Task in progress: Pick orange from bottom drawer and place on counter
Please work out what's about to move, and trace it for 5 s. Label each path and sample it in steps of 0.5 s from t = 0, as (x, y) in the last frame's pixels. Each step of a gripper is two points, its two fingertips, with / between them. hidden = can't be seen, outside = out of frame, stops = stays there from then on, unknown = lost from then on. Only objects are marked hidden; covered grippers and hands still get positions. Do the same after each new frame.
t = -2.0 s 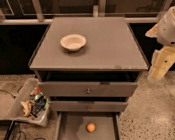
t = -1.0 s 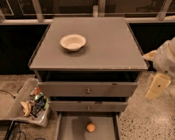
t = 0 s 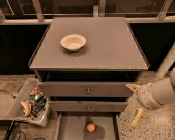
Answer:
robot gripper: (126, 85)/(132, 126) (122, 87)/(127, 127) (115, 91)/(116, 127) (113, 97)/(111, 130) (110, 104)/(107, 134) (110, 104)/(106, 134) (107, 105)/(103, 133) (103, 109)/(101, 136) (101, 112)/(100, 138) (99, 116)/(99, 139) (98, 116)/(98, 139)

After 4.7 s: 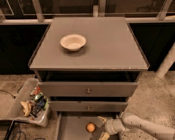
orange: (91, 127) (91, 127) (91, 127) (91, 127) (91, 127) (91, 127) (91, 127) (91, 127) (92, 126) (97, 125) (102, 121)
robot gripper: (98, 117)/(99, 139) (98, 116)/(97, 139) (99, 115)/(95, 138) (98, 115)/(93, 137) (94, 116)/(89, 138) (93, 118)/(88, 136) (92, 120)/(88, 133) (91, 121)/(88, 131) (92, 121)/(89, 131) (97, 119)/(94, 129) (101, 115)/(99, 126)

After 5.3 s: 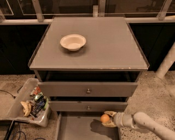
orange: (105, 119) (109, 113) (113, 107) (117, 102) (119, 97) (122, 91) (128, 82) (133, 75) (129, 66) (118, 54) (108, 46)
robot gripper: (104, 112)/(102, 124) (108, 106)/(106, 119) (112, 100)/(110, 113) (115, 94)/(113, 108) (117, 89)/(115, 103) (120, 82)/(118, 97) (126, 73)/(123, 91) (132, 64)/(128, 84) (127, 56)/(124, 75) (116, 44)/(113, 62) (108, 37)/(103, 53)

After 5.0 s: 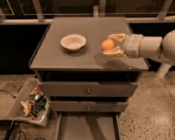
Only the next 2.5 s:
orange: (108, 46) (102, 47) (96, 47) stops
robot gripper: (108, 37)/(103, 53) (103, 38)/(97, 52) (97, 40)/(90, 51) stops

